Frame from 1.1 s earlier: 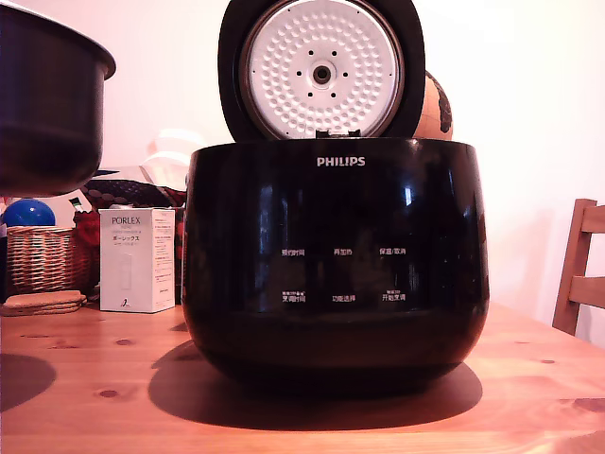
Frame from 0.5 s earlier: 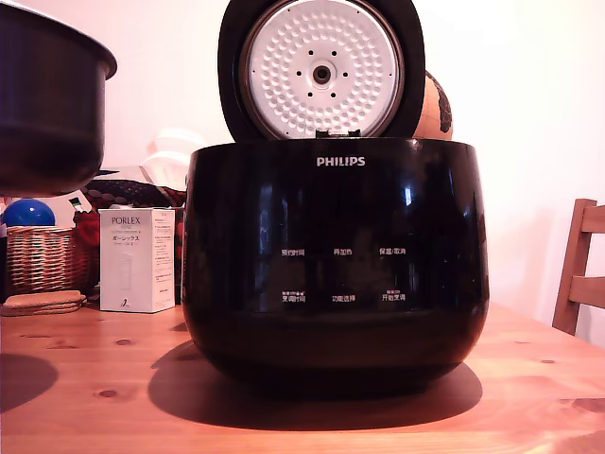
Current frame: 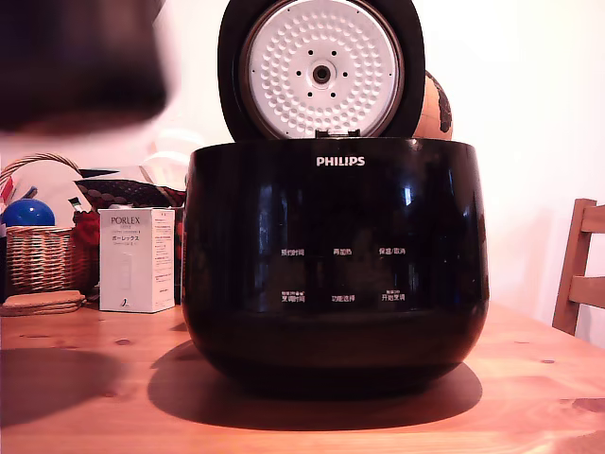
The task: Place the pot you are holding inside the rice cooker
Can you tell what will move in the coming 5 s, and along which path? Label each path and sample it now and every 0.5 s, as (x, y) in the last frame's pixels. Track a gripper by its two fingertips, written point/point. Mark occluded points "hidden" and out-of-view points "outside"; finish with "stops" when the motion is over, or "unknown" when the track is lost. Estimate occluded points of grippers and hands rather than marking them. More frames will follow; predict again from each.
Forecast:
black inner pot: (68, 43) (185, 21) (278, 53) (309, 79) (319, 114) (324, 140) (327, 156) (329, 164) (330, 193) (330, 207) (331, 214)
black robot gripper: outside outside outside (298, 31)/(302, 32) (312, 74)/(317, 72) (325, 107)/(328, 103) (331, 127)/(333, 122) (334, 135)/(337, 130) (336, 145)/(339, 139) (345, 111)/(351, 103) (343, 57)/(353, 49)

